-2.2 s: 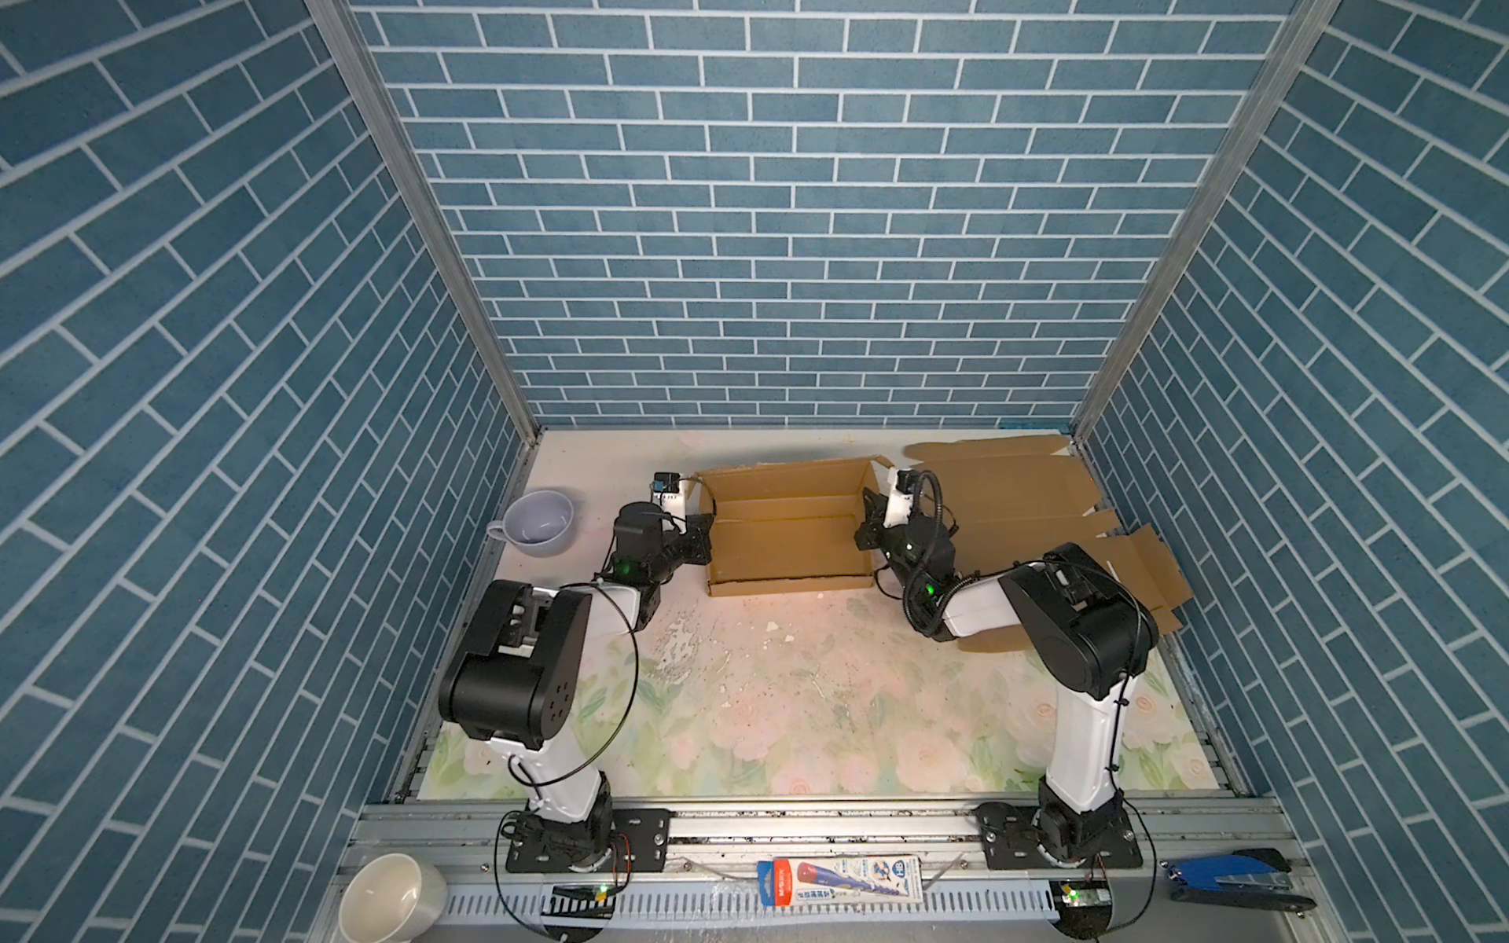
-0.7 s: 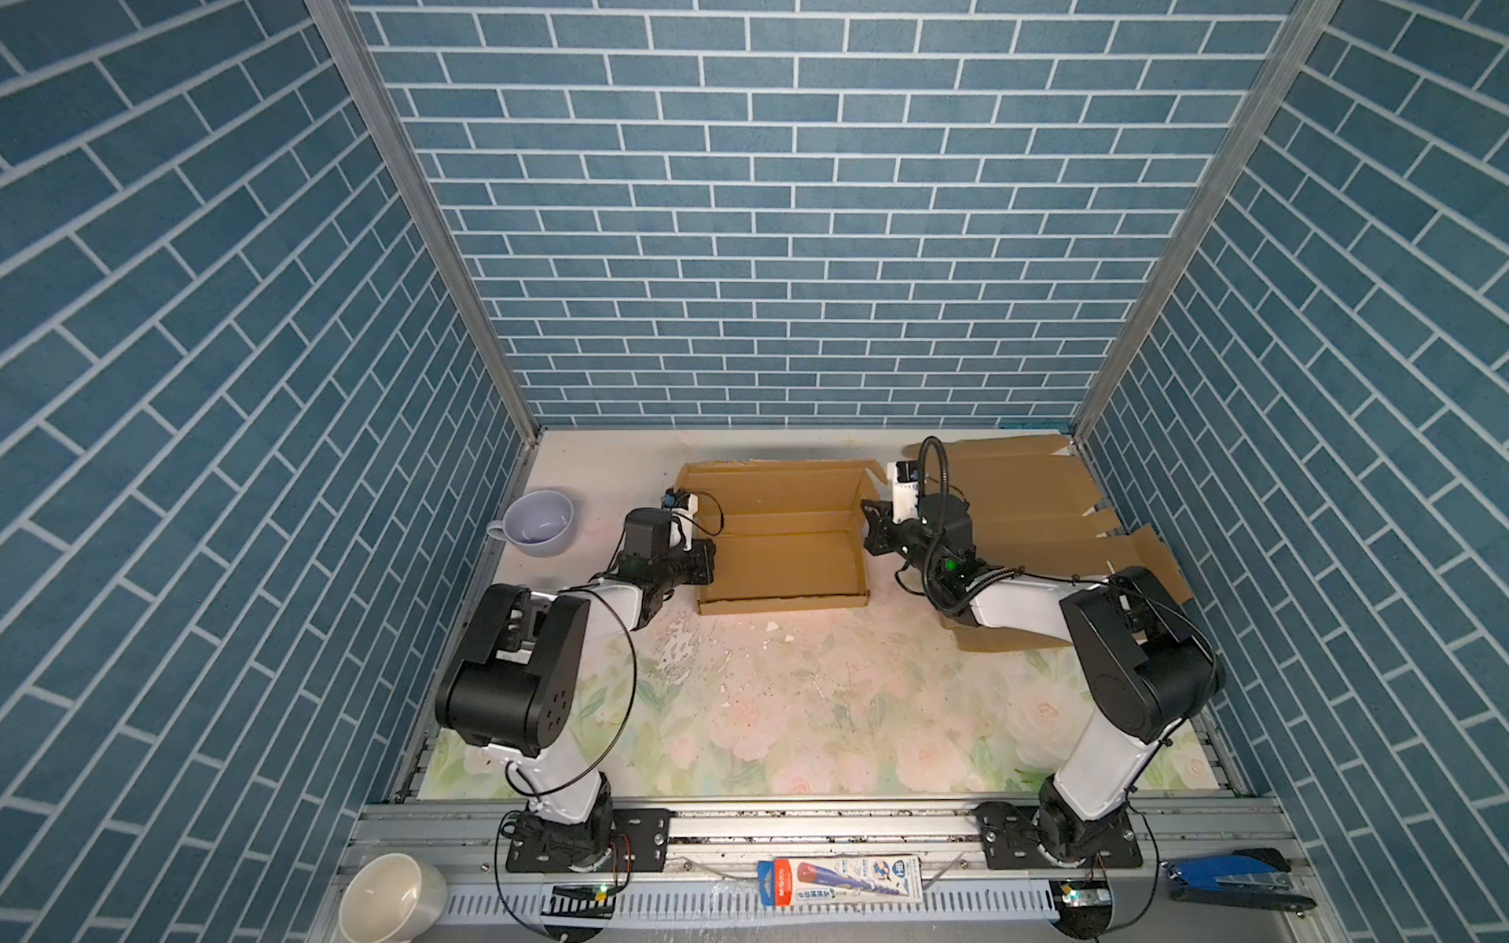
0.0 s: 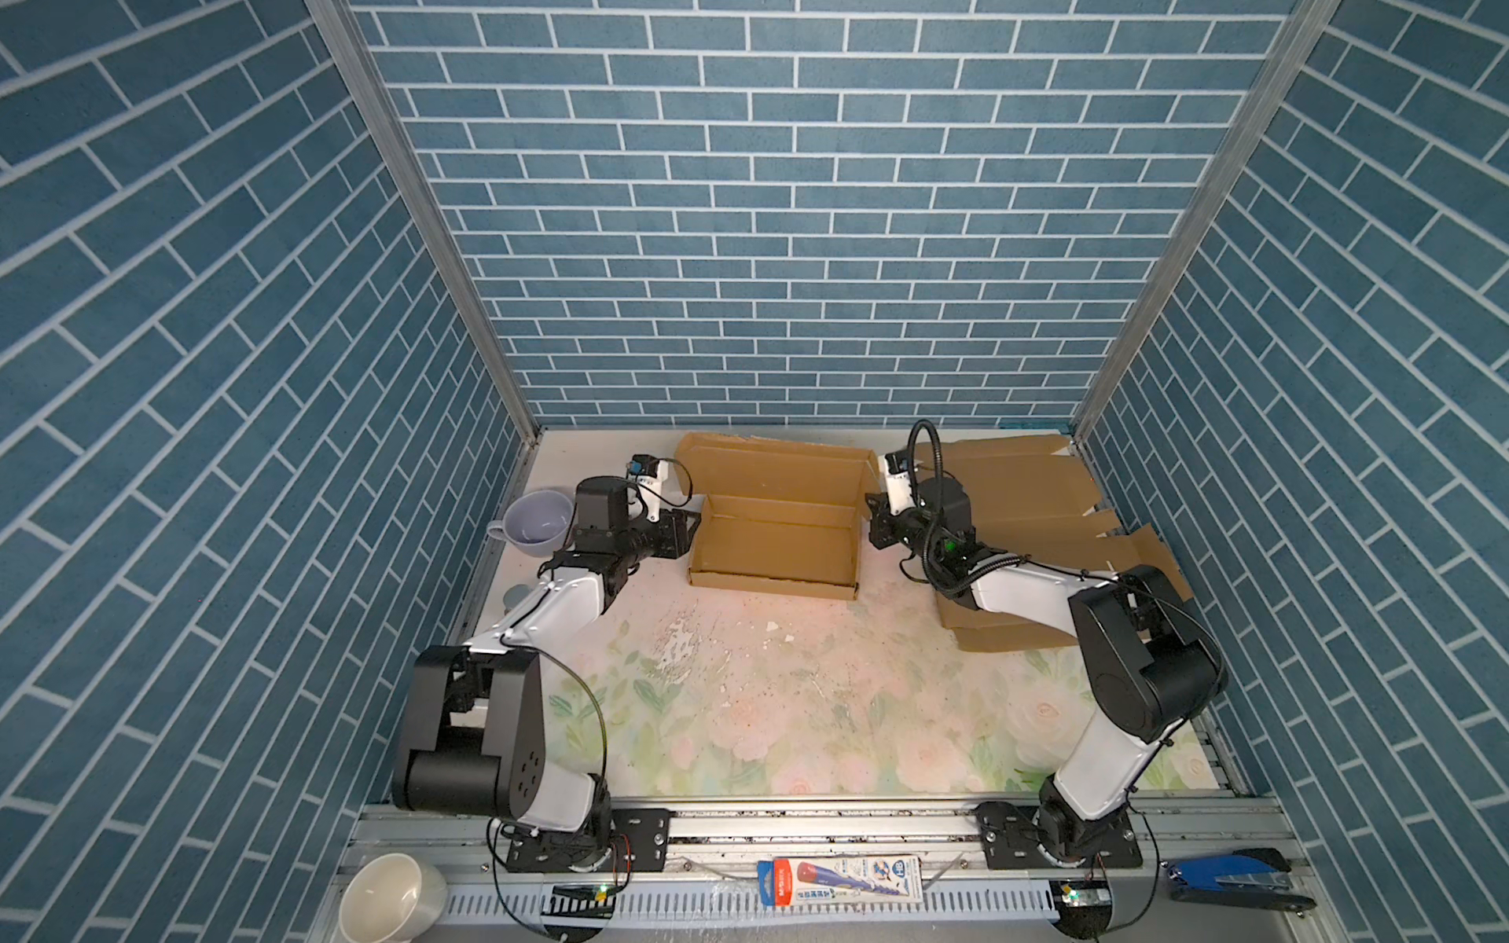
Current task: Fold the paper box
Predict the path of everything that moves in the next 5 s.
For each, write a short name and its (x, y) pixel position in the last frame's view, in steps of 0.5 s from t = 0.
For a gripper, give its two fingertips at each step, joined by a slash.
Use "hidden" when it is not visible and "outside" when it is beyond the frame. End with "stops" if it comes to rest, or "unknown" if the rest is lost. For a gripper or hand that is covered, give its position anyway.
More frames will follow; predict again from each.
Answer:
brown cardboard box: (776, 516) (776, 516) (777, 514) (787, 512) (798, 519) (802, 536) stops
robot's left gripper: (675, 515)/(700, 517) (665, 474)/(691, 478) (682, 465)/(691, 467) (698, 480)/(699, 480) (721, 492)/(721, 492) (718, 508)/(718, 508) stops
robot's right gripper: (868, 496)/(869, 496) (868, 494)/(869, 494) (866, 492)/(867, 491) (864, 483)/(865, 483) (875, 497)/(876, 497) (877, 508)/(878, 508) (880, 512)/(888, 511) (892, 517)/(909, 513) (930, 515)/(931, 515) (867, 521)/(868, 521) (910, 506)/(915, 506)

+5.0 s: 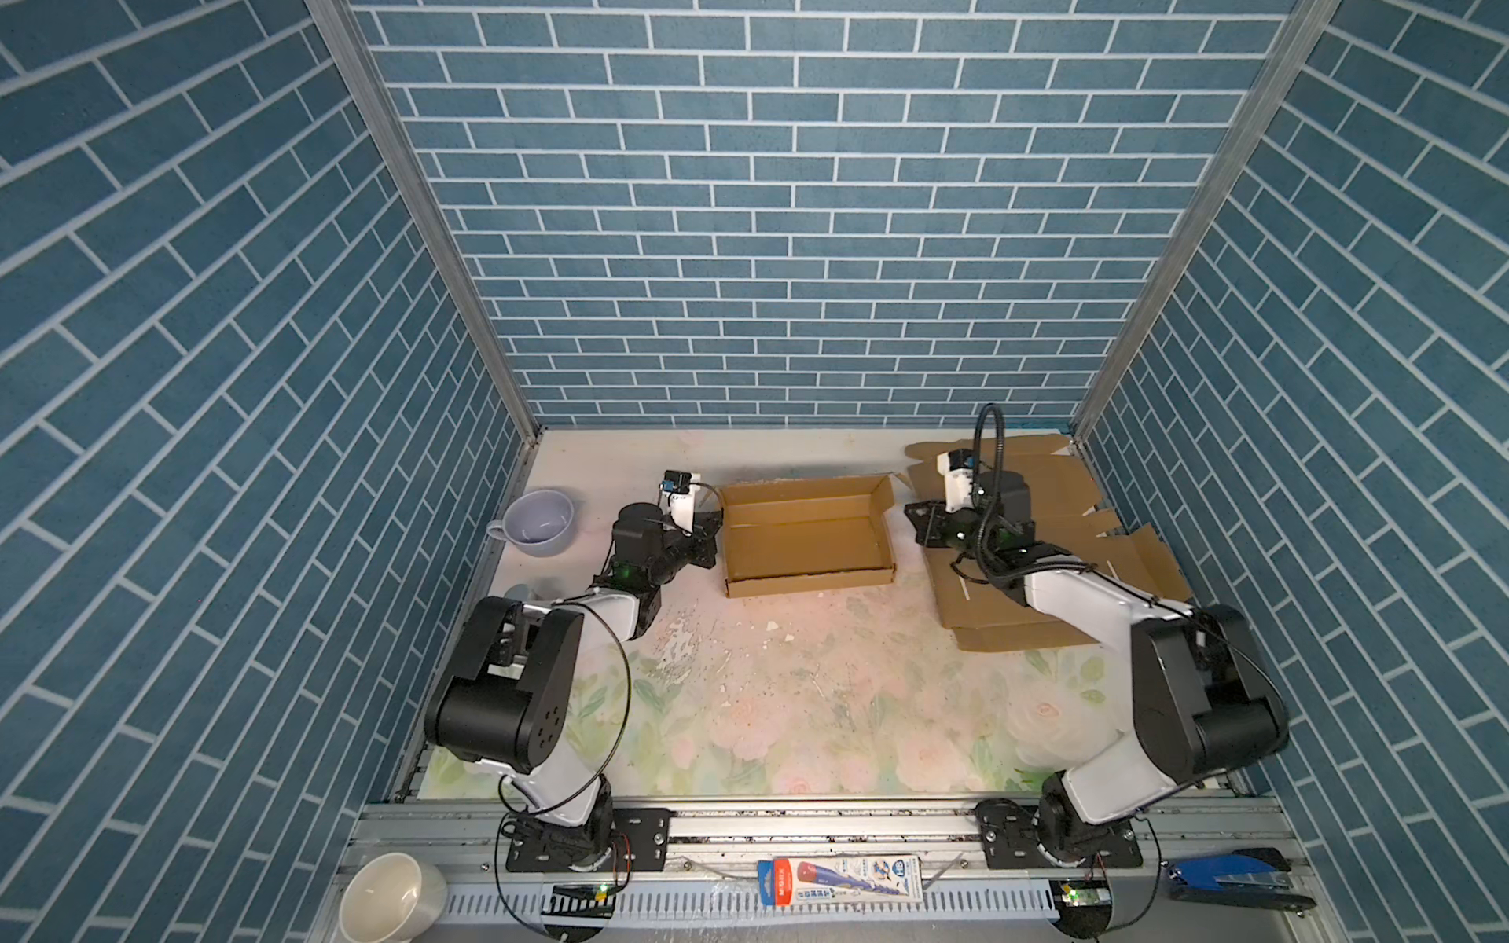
robot's left gripper: (721, 517)/(722, 517) (722, 522)/(724, 523) (723, 524)/(724, 524) (724, 527)/(725, 527) (704, 529)/(720, 533) (688, 507)/(708, 509) (765, 542)/(777, 542) (761, 550)/(775, 550) (728, 507)/(758, 503) (735, 536)/(763, 527) (736, 535)/(751, 528)
robot's right gripper: (904, 509)/(907, 509) (916, 475)/(942, 457) (824, 510)/(834, 480) (816, 504)/(817, 502) (823, 541)/(823, 540) (822, 580)/(823, 572) (814, 601)/(822, 577) (821, 572)/(836, 560) (895, 522)/(917, 525) (885, 542)/(915, 559) (875, 537)/(906, 563)

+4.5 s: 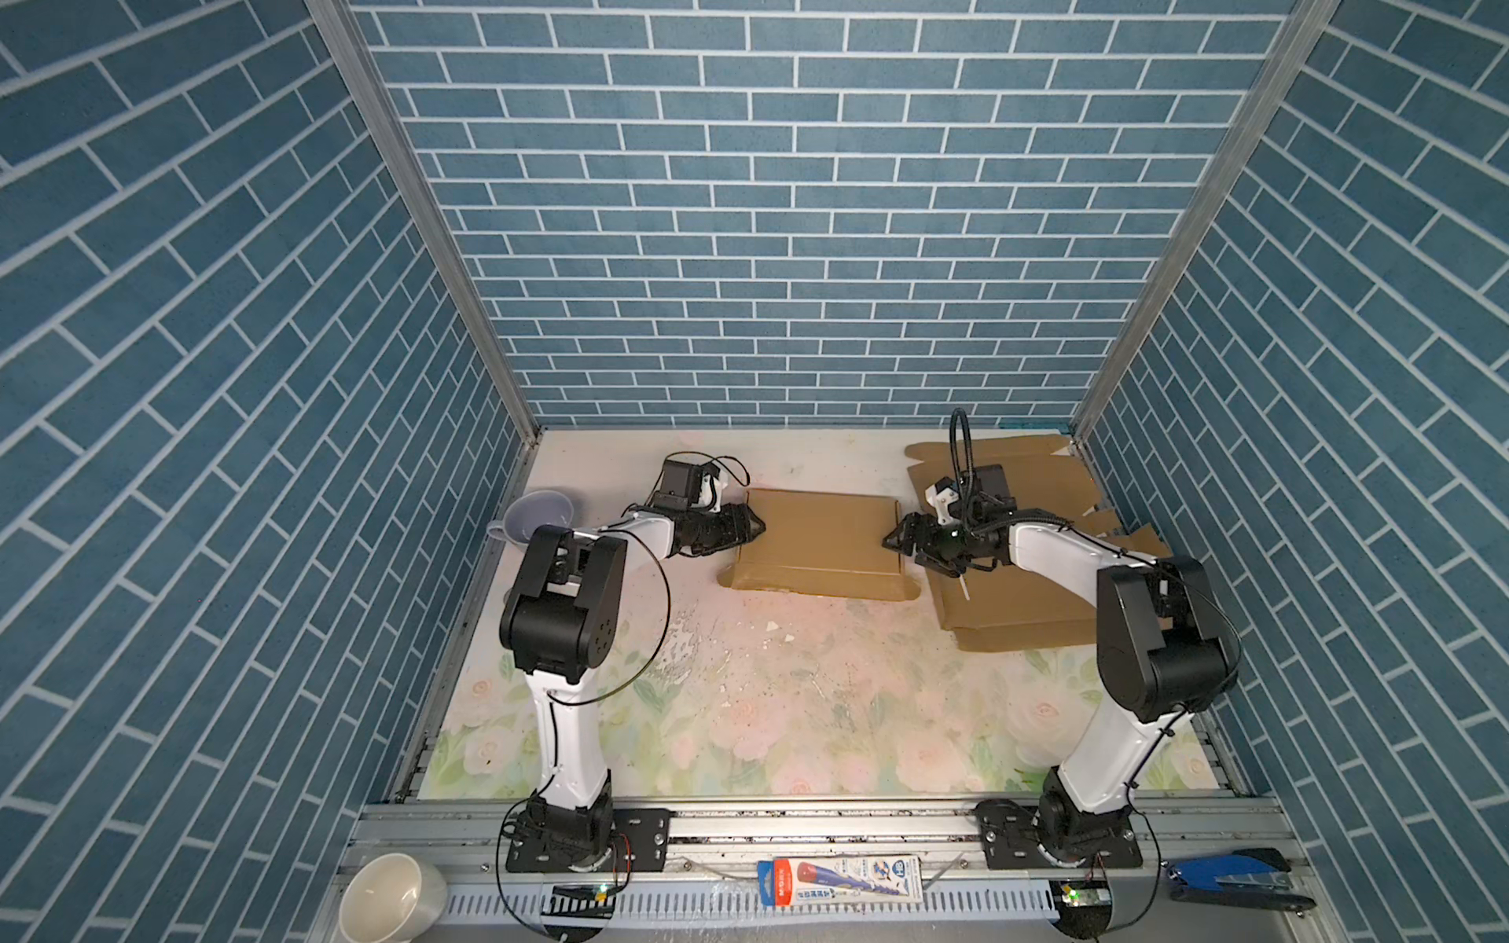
brown cardboard box: (820, 545) (814, 541) (805, 536) (801, 532) (798, 536) (791, 539) (786, 540) (785, 540) (782, 534) (777, 523) (777, 510)
stack of flat cardboard sheets: (1040, 542) (1030, 547) (1026, 549) (1025, 550) (1023, 553) (1021, 558) stops
robot's left gripper: (735, 536)/(763, 527) (736, 535)/(751, 528) (725, 535)/(736, 529) (722, 534)/(731, 529) (718, 535)/(727, 530) (711, 534)/(720, 529) (707, 534)/(716, 529) (707, 533)/(716, 529) (706, 533)/(714, 529) (690, 536)/(711, 520) (604, 476)/(653, 457)
robot's right gripper: (885, 542)/(915, 559) (875, 537)/(906, 563) (871, 549)/(900, 579) (870, 510)/(903, 535) (848, 523)/(879, 547) (837, 527)/(862, 553) (839, 523)/(860, 552) (842, 534)/(870, 564) (830, 538)/(854, 565) (829, 524)/(839, 543) (834, 513)/(841, 533)

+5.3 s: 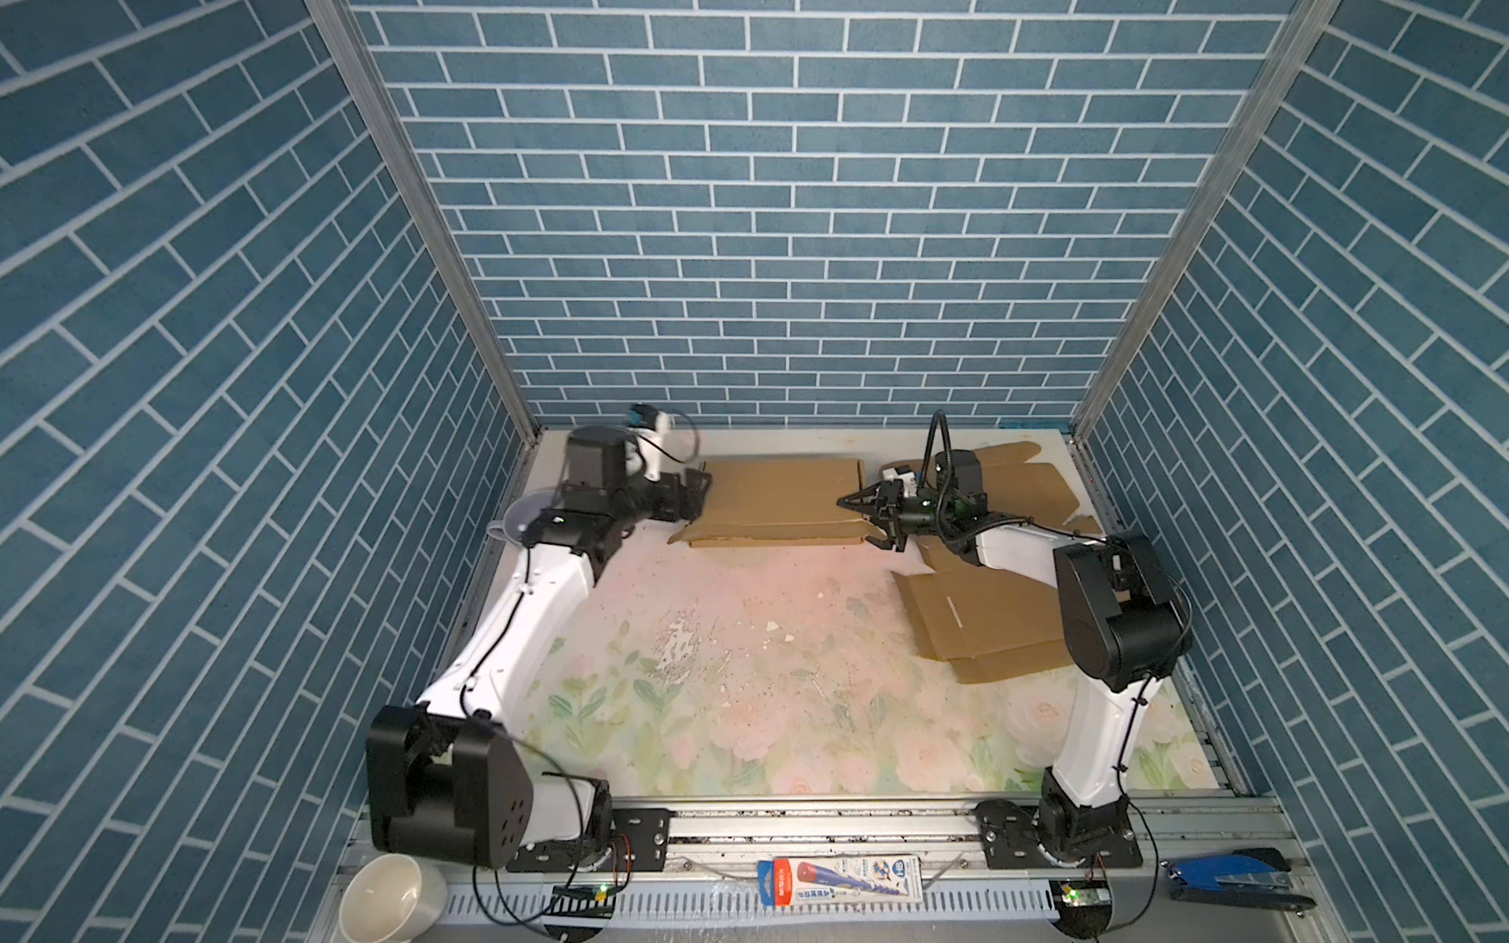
brown cardboard box: (778, 502) (782, 507) (778, 517) (775, 523) (773, 528) (778, 550) (788, 559) stops
robot's left gripper: (659, 472)/(709, 478) (774, 518)/(795, 574) (764, 527)/(771, 570) (764, 527)/(768, 557) (755, 524)/(759, 554) (761, 547)/(765, 576) (776, 548)/(780, 574) stops
robot's right gripper: (839, 502)/(844, 523) (844, 504)/(848, 528) (844, 513)/(848, 538) (846, 509)/(850, 542) (890, 489)/(891, 528) (899, 508)/(924, 522) (864, 536)/(894, 540) (869, 541)/(888, 543) (884, 534)/(912, 530) (887, 532)/(900, 527) (890, 521)/(894, 519)

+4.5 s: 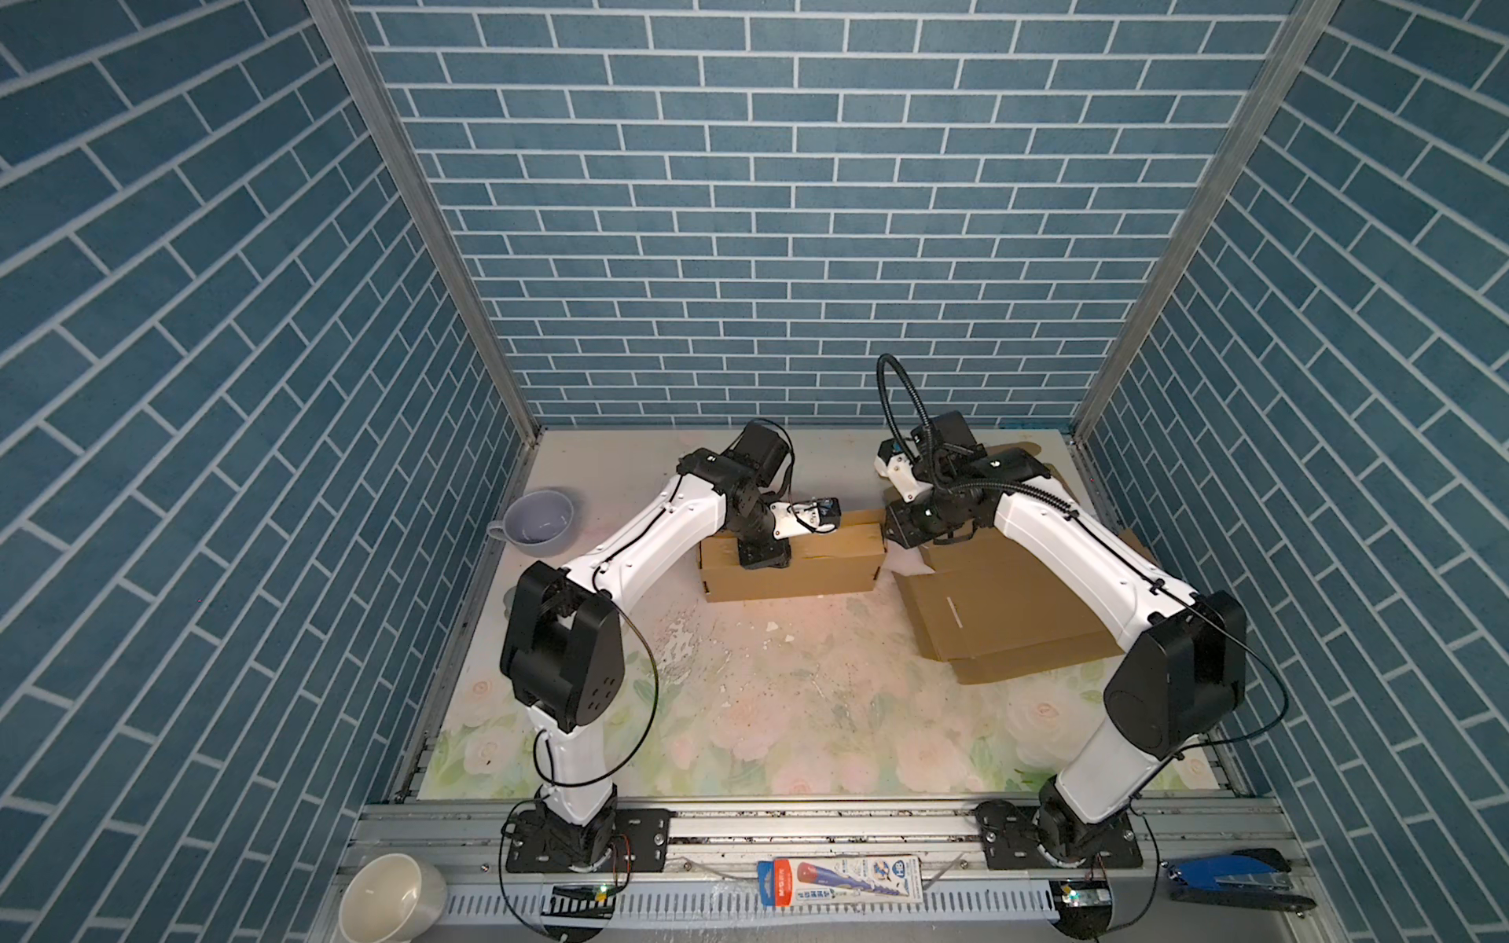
robot's left gripper: (781, 542)/(785, 566) (782, 542)/(785, 566) (782, 541)/(785, 565) (782, 541)/(785, 564) (779, 530)/(785, 562) (774, 504)/(785, 555) (715, 478)/(739, 505) (672, 521)/(699, 532) (685, 527)/(700, 532) (697, 529)/(699, 530) (704, 528)/(705, 528)

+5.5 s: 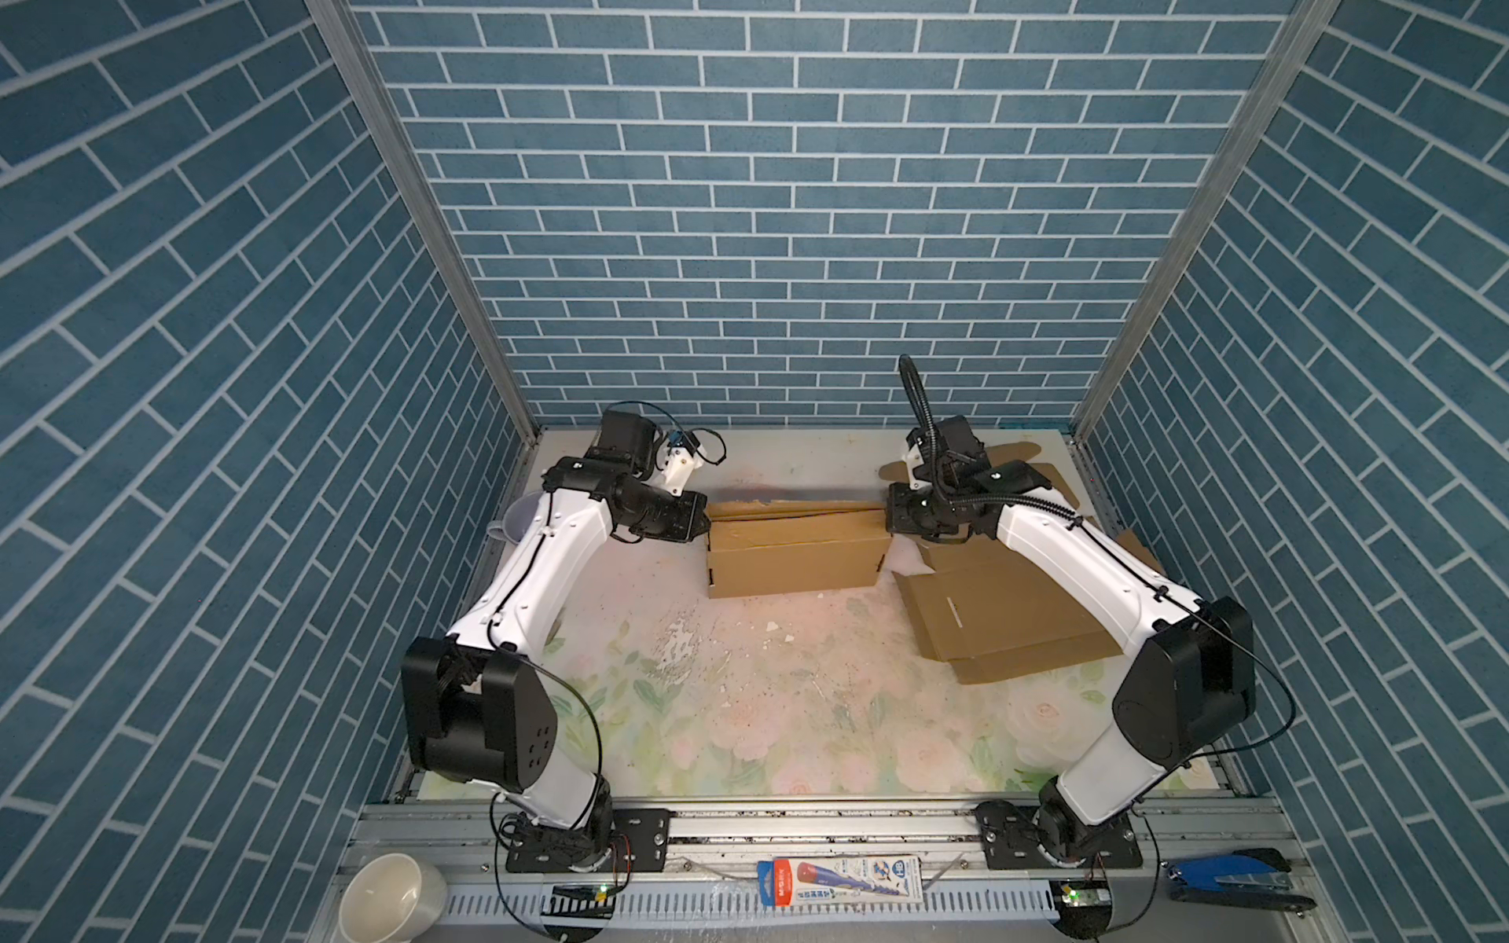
robot's right gripper: (890, 517)/(890, 517) (889, 516)/(890, 516) (889, 516)/(890, 516) (884, 521)/(895, 523) (888, 520)/(927, 506) (832, 556)/(842, 501) (820, 537)/(822, 495) (814, 530)/(815, 514) (814, 530)/(815, 517) (814, 530)/(815, 517) (814, 536)/(825, 507)

